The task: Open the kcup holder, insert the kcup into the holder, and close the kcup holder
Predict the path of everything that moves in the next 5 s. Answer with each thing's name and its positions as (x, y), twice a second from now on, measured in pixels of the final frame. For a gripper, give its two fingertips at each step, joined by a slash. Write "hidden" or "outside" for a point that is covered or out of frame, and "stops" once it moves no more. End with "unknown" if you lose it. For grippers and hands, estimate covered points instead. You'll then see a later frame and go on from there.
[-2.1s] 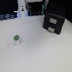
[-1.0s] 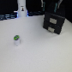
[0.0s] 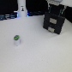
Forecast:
black k-cup holder drawer with silver handle: (54, 19) (54, 19) (54, 19) (54, 19) (54, 20) (54, 20) (54, 20) (53, 22) (53, 24) (53, 25) (52, 25)
robot gripper: (49, 13)/(59, 16) (50, 18)/(59, 21) (49, 21)/(58, 24) (49, 22)/(57, 25) (49, 22)/(57, 25) (49, 22)/(57, 25) (49, 24)/(56, 26) (48, 26)/(55, 29) (47, 29)/(55, 32) (46, 30)/(55, 34) (46, 32)/(54, 36)

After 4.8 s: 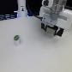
black k-cup holder drawer with silver handle: (53, 25) (52, 26) (52, 27) stops
robot gripper: (46, 31)/(54, 35) (45, 33)/(54, 37) (45, 34)/(54, 39) (44, 34)/(55, 40) (43, 33)/(54, 40) (39, 30)/(49, 39) (35, 27)/(43, 38) (32, 26)/(36, 37) (28, 26)/(29, 38) (22, 28)/(22, 40) (17, 31)/(15, 43)

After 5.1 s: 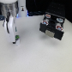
white k-cup with green lid: (17, 40) (17, 40) (17, 40) (17, 40) (17, 40) (17, 40) (18, 37) (22, 26) (29, 18) (34, 15) (38, 14)
robot gripper: (16, 31)/(14, 43) (16, 33)/(15, 44) (16, 35)/(15, 46) (17, 35)/(15, 46) (17, 36)/(15, 46) (17, 38)/(16, 43) (17, 35)/(16, 41) (21, 24)/(20, 29) (26, 15)/(28, 19) (31, 13)/(34, 16) (35, 12)/(39, 15)

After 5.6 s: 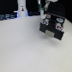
white k-cup with green lid: (43, 13) (47, 13) (51, 13) (52, 15) (53, 17) (53, 18) (54, 18) (54, 19) (53, 20) (53, 20) (52, 21)
robot gripper: (39, 12)/(45, 14) (43, 12)/(49, 14) (47, 12)/(53, 13) (49, 13)/(55, 15) (49, 15)/(56, 17) (50, 16)/(56, 18) (51, 16)/(57, 18) (50, 17)/(57, 19) (50, 18)/(56, 20) (50, 19)/(56, 20) (49, 19)/(56, 21)

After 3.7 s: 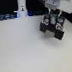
white k-cup with green lid: (53, 19) (53, 20) (53, 20) (52, 21) (52, 22) (53, 23) (53, 23) (53, 23) hidden hidden hidden
robot gripper: (50, 17)/(57, 19) (50, 18)/(56, 20) (50, 19)/(56, 21) (49, 20)/(56, 21) (49, 19)/(57, 22) (48, 19)/(58, 22) (47, 19)/(58, 22) (46, 19)/(58, 22) (45, 23)/(58, 26) (45, 30)/(58, 33) (44, 36)/(58, 40)

